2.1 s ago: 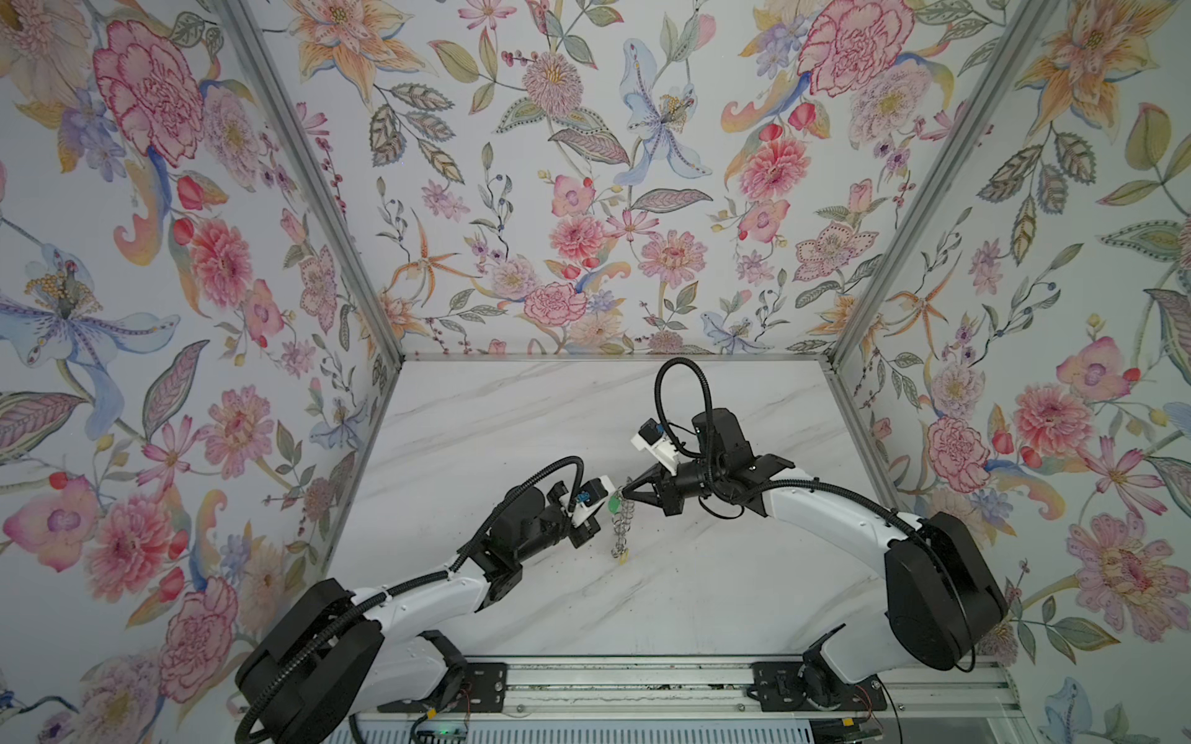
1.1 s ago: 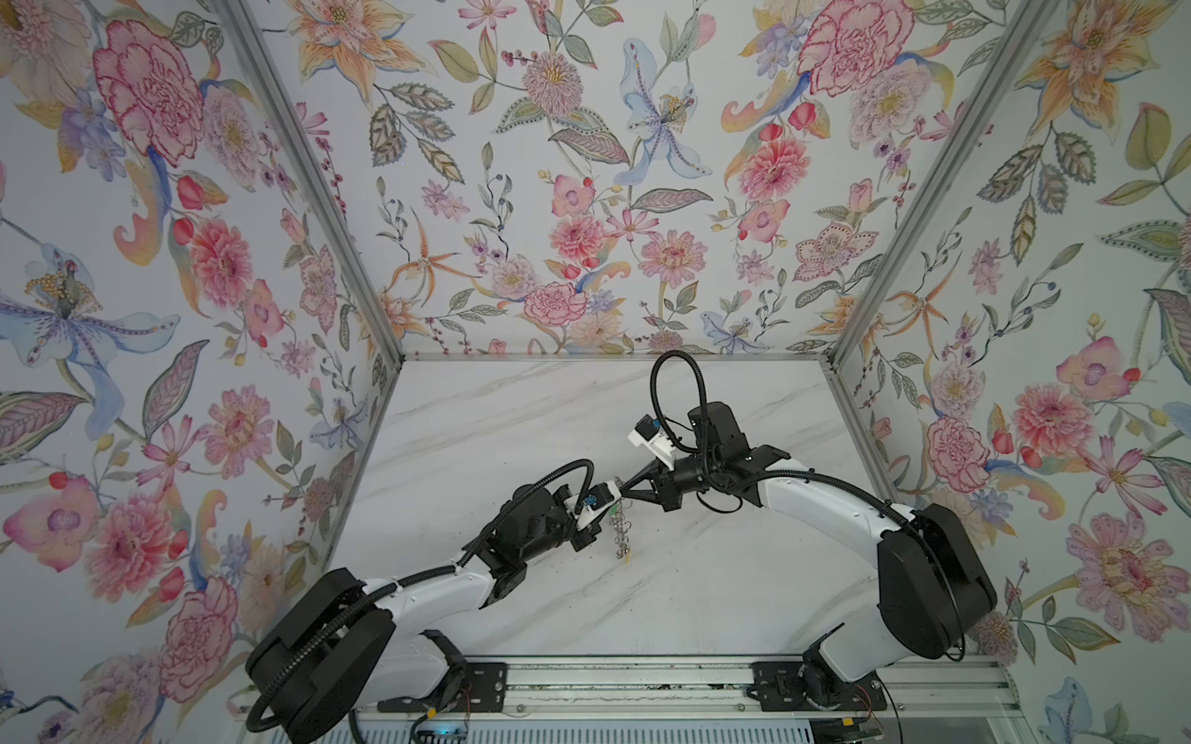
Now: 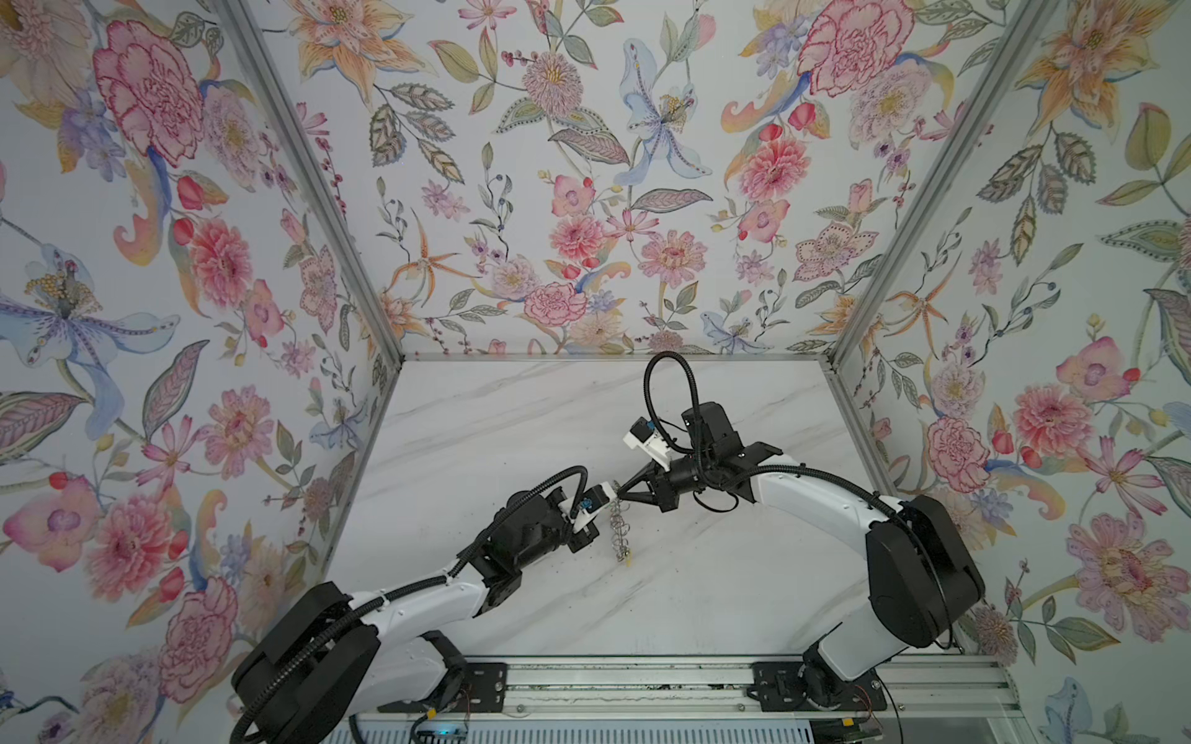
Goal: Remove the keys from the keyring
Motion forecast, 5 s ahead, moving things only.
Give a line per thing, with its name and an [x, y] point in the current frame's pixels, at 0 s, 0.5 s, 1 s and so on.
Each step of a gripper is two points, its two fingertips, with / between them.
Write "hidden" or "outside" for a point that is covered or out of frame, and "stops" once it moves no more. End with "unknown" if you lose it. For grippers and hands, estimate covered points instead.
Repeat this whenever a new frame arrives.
robot's right gripper: [618, 494]/[618, 494] [615, 495]/[615, 495] [612, 496]/[612, 496] [615, 493]/[615, 493] [619, 492]/[619, 492] [622, 489]/[622, 489] [624, 489]/[624, 489] [622, 493]/[622, 493] [625, 494]/[625, 494] [628, 488]/[628, 488] [641, 481]/[641, 481]

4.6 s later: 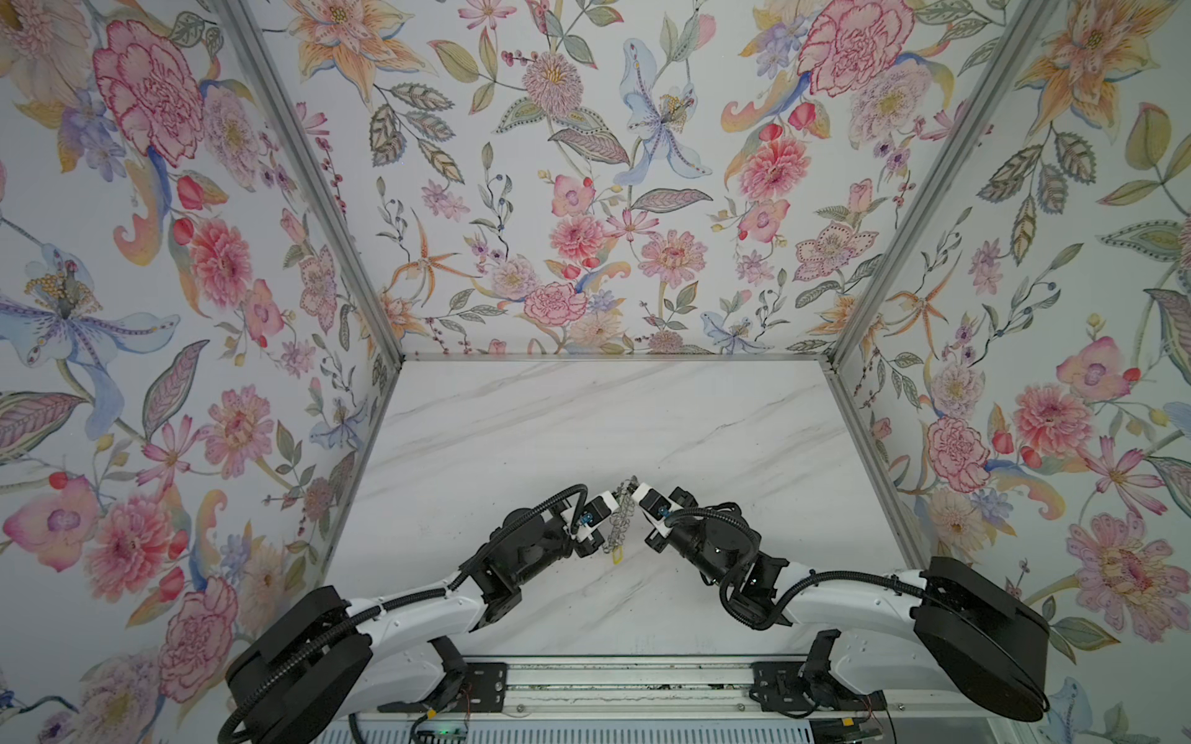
large metal keyring disc: [622, 515] [632, 520] [642, 524] [642, 528] [627, 530] [623, 522] [640, 496] stops
robot's left gripper: [616, 497]/[616, 497] [627, 498]/[627, 498] [636, 515]/[637, 515] [633, 513]/[633, 513] [629, 504]/[629, 505] [630, 500]/[630, 500] [632, 496]/[632, 496] [629, 489]/[629, 489] [627, 490]/[627, 490] [624, 487]/[624, 487] [623, 481]/[623, 481]
robot's right gripper: [630, 485]/[630, 485] [642, 482]/[642, 482] [679, 450]/[679, 450] [659, 463]/[660, 462] [651, 507]/[654, 503] [625, 526]/[634, 512] [629, 508]/[642, 494] [610, 519]/[626, 500] [623, 494]/[641, 482] [644, 493]/[661, 482] [643, 494]/[660, 484]

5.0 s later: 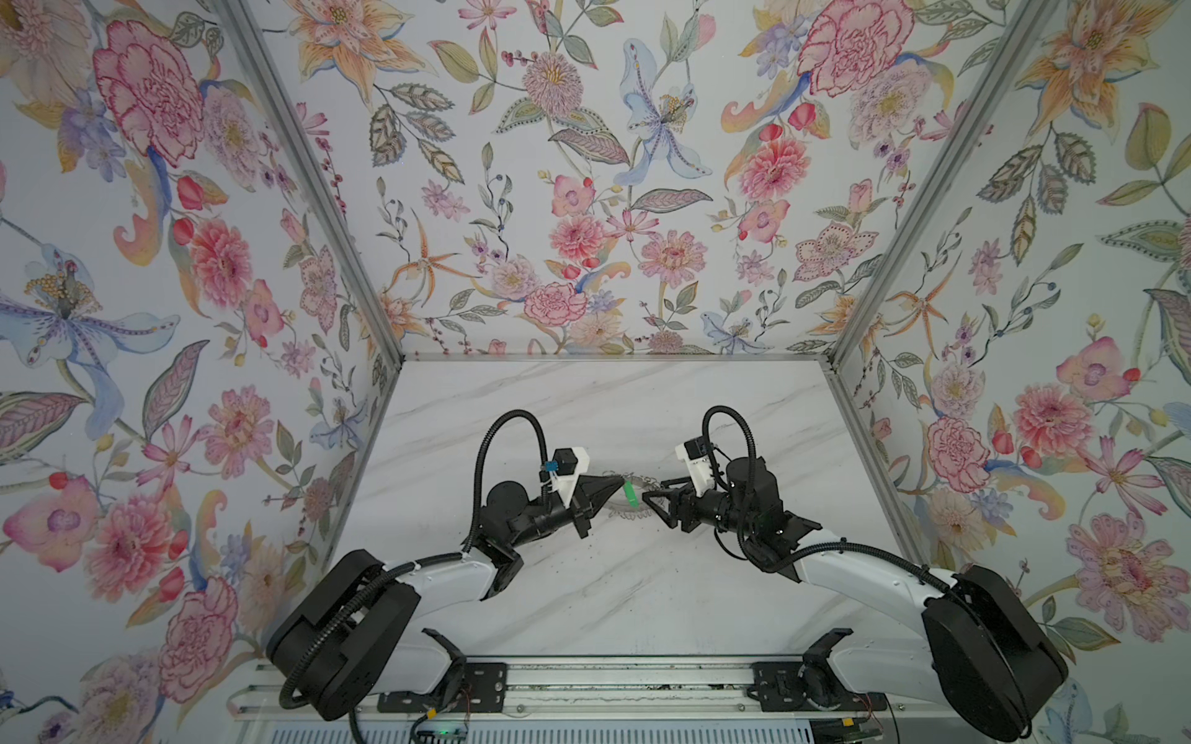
robot's right gripper: [643, 494]/[660, 484] [641, 503]/[652, 486] [646, 497]/[650, 488] [637, 495]/[639, 488] stops

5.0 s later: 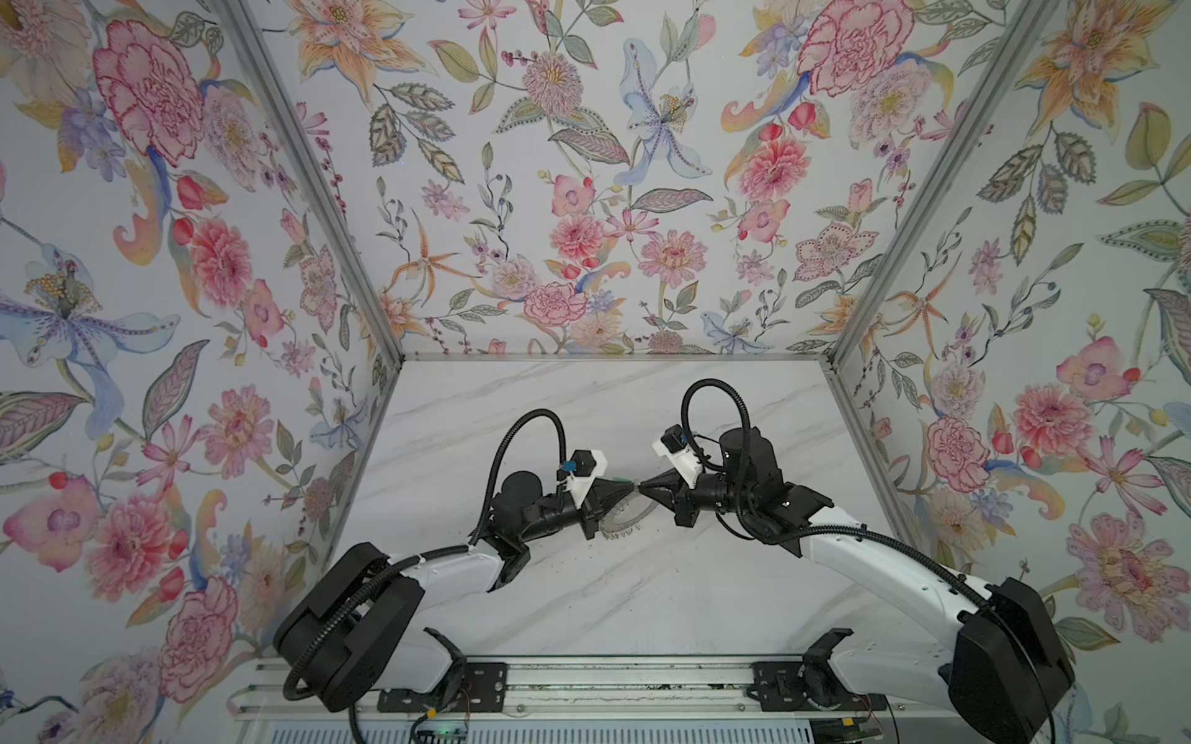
robot's right gripper: [639, 488]/[639, 488] [643, 492]/[643, 492] [646, 488]/[646, 488] [645, 486]/[645, 486] [649, 482]/[649, 482] [655, 483]/[655, 483] [660, 480]/[660, 480] [686, 454]/[686, 454] [659, 473]/[663, 468] [642, 492]/[646, 486] [638, 487]/[644, 480]

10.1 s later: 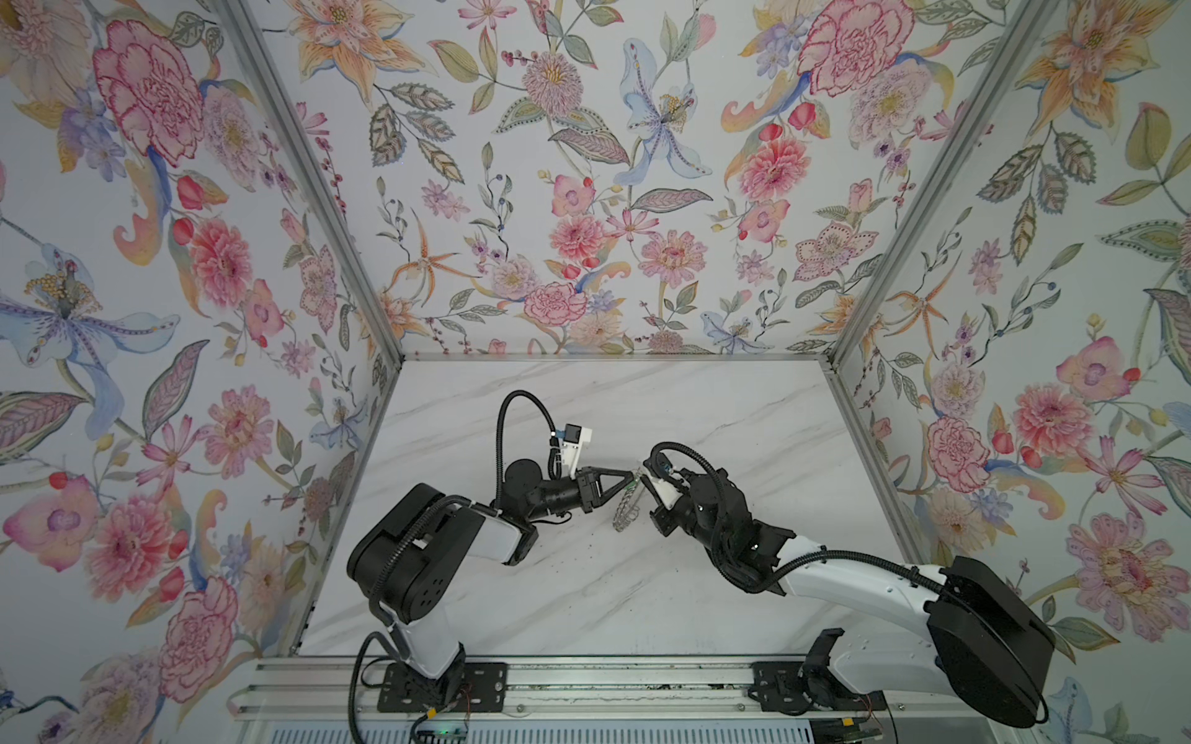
large metal keyring disc: [633, 498] [654, 491] [661, 485] [648, 498] [647, 493] [642, 496] [639, 507] stops
key with green tag: [640, 482] [658, 472] [668, 467] [648, 478] [647, 478] [643, 481] stops
key with yellow tag: [638, 478] [653, 472] [663, 469] [641, 474] [644, 469] [643, 474] [641, 482] stops
robot's left gripper: [631, 475]/[631, 475] [632, 475]/[632, 475] [635, 466]/[636, 466] [641, 457]/[643, 459] [649, 473]/[651, 475] [637, 462]/[644, 471] [628, 472]/[636, 481] [628, 490]/[635, 499] [637, 490]/[644, 500] [638, 494]/[639, 495] [627, 483]/[628, 484]
robot's right gripper: [643, 475]/[643, 475] [677, 465]/[677, 465] [675, 448]/[675, 448] [654, 473]/[654, 473] [650, 475]/[650, 475] [646, 472]/[646, 472] stops

